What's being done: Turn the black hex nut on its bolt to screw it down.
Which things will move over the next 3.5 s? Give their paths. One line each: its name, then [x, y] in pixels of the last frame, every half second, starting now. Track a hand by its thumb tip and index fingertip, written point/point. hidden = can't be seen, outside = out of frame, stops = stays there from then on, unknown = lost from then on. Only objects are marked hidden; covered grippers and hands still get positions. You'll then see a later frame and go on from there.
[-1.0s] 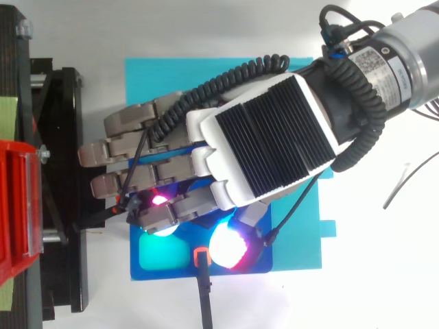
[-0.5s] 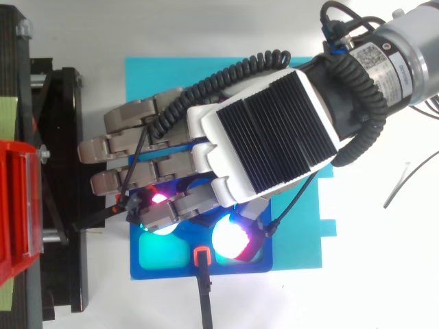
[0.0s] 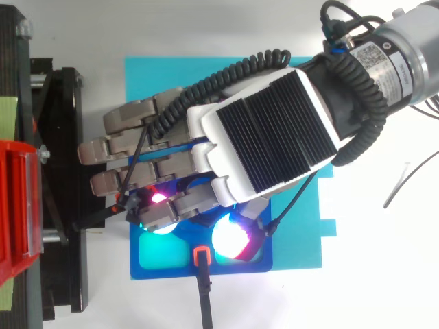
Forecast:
five-fingered robot hand: [226, 239]/[162, 219] [221, 259]/[143, 223] [247, 246]/[163, 199] [320, 223]/[234, 161] [380, 234]/[296, 161] [385, 249]/[285, 182] [383, 229]/[249, 177] [381, 214]/[221, 173]

